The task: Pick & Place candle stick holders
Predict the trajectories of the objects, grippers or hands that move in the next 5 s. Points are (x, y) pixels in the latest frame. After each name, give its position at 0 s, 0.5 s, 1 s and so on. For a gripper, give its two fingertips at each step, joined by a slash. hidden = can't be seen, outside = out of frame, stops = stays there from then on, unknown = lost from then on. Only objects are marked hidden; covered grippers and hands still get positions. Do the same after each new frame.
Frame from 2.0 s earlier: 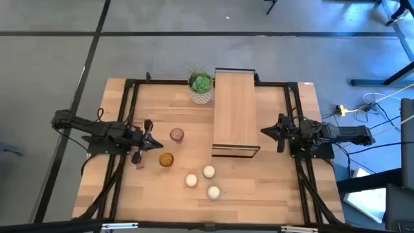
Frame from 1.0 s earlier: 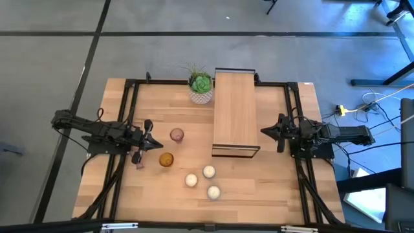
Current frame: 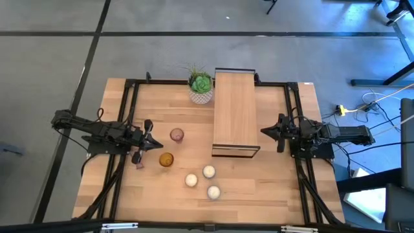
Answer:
robot's left gripper: (163, 147)/(163, 147) (163, 147)/(163, 147) (163, 147)/(163, 147) (163, 147)/(163, 147) (163, 147)/(163, 147) (163, 147)/(163, 147) (163, 147)/(163, 147) (163, 147)/(163, 147) (165, 138)/(165, 138) (162, 118)/(162, 119) (144, 105)/(144, 105)
robot's right gripper: (261, 131)/(261, 131) (261, 131)/(261, 131) (261, 131)/(261, 131) (261, 131)/(261, 131) (261, 131)/(261, 131) (261, 131)/(261, 131) (261, 131)/(261, 131) (261, 130)/(261, 130) (268, 117)/(268, 117) (272, 112)/(272, 112) (291, 104)/(291, 104)

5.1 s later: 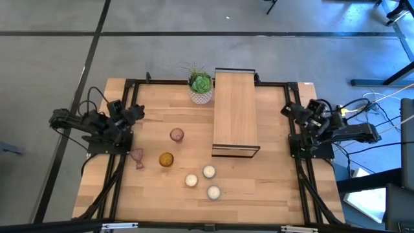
robot's left gripper: (144, 107)/(144, 107) (145, 105)/(145, 105) (153, 118)/(153, 118) (170, 158)/(170, 158) (186, 143)/(186, 143) (187, 137)/(187, 137) (188, 127)/(188, 127) (178, 124)/(180, 127) (173, 124)/(178, 128) (170, 125)/(174, 130) (172, 129)/(176, 134)
robot's right gripper: (290, 106)/(290, 106) (255, 128)/(255, 128) (265, 184)/(265, 184) (272, 207)/(272, 207) (247, 201)/(247, 201) (232, 187)/(232, 187) (235, 172)/(235, 172) (226, 168)/(224, 163) (223, 165)/(222, 158) (221, 167)/(221, 162) (220, 167)/(221, 161)

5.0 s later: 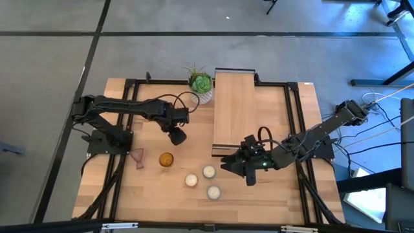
pink glass candlestick holder: hidden hidden hidden hidden hidden hidden hidden (185, 131) hidden (214, 104) (217, 104)
robot's left gripper: (172, 129)/(176, 134) (173, 128)/(177, 133) (169, 131)/(174, 136) (171, 131)/(174, 134) (172, 131)/(174, 133) (173, 132)/(174, 134) (172, 133)/(173, 134) (179, 130)/(179, 131) (203, 117)/(203, 118) (212, 104)/(212, 104) (217, 101)/(217, 101)
robot's right gripper: (220, 167)/(221, 161) (220, 167)/(221, 161) (221, 168)/(221, 162) (221, 169)/(221, 163) (220, 169)/(221, 164) (220, 170)/(221, 164) (220, 170)/(221, 164) (222, 177)/(222, 171) (236, 197)/(234, 191) (246, 143)/(251, 140) (246, 123)/(251, 120)

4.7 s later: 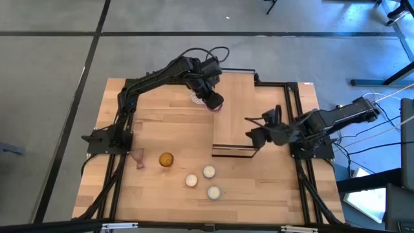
pink glass candlestick holder: (214, 104) (219, 104) (221, 105) (221, 105) (221, 106) (220, 106) (216, 104) (218, 92) (227, 87) (235, 91) (235, 92)
robot's left gripper: (212, 102)/(212, 103) (217, 100)/(218, 101) (220, 101)/(220, 101) (218, 101)/(218, 102) (218, 103)/(219, 103) (218, 103)/(218, 103) (215, 103)/(216, 103) (212, 84)/(212, 85) (226, 84)/(225, 85) (231, 85)/(231, 86) (231, 86)/(230, 87)
robot's right gripper: (246, 133)/(251, 130) (246, 116)/(252, 114) (243, 115)/(249, 113) (234, 115)/(240, 113) (230, 115)/(236, 113) (231, 115)/(236, 113) (229, 117)/(235, 115) (240, 108)/(241, 104) (255, 101)/(251, 95) (249, 105)/(245, 99) (244, 102)/(242, 99)

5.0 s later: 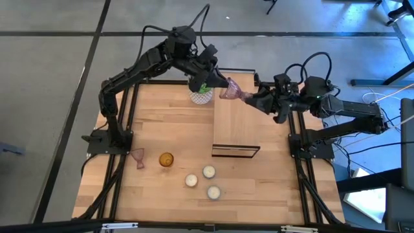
pink glass candlestick holder: (235, 92) (234, 97) (234, 101) (237, 105) hidden hidden hidden hidden hidden hidden hidden
robot's left gripper: (231, 86)/(230, 87) (228, 90)/(227, 91) (206, 80)/(207, 82) (196, 81)/(197, 84) (195, 85)/(197, 88) (195, 86)/(197, 89) (196, 87)/(197, 90) (197, 92)/(199, 96) stops
robot's right gripper: (244, 102)/(242, 99) (243, 100)/(243, 99) (242, 104)/(242, 103) (246, 102)/(247, 101) (244, 115)/(246, 114) (244, 119)/(245, 117) (240, 121)/(241, 119) (238, 120)/(238, 118) (238, 119)/(238, 117) (239, 111)/(240, 109) (241, 105)/(242, 103)

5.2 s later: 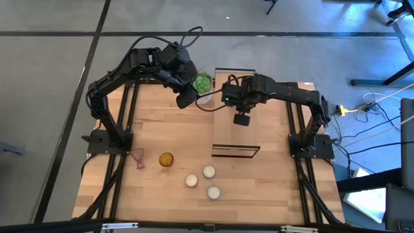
robot's left gripper: (198, 94)/(199, 97) (198, 94)/(199, 98) (198, 94)/(199, 98) (198, 100)/(199, 104) (199, 105)/(200, 108) (199, 128)/(200, 132) (205, 150)/(207, 153) (187, 169)/(189, 172) (195, 167)/(197, 169) (221, 161)/(222, 163) (201, 163)/(202, 165)
robot's right gripper: (241, 106)/(242, 104) (241, 108)/(241, 106) (238, 110)/(240, 103) (235, 106)/(237, 99) (234, 110)/(236, 103) (245, 152)/(244, 143) (260, 186)/(260, 175) (258, 194)/(259, 184) (260, 186)/(262, 178) (264, 169)/(266, 163) (264, 168)/(266, 162)

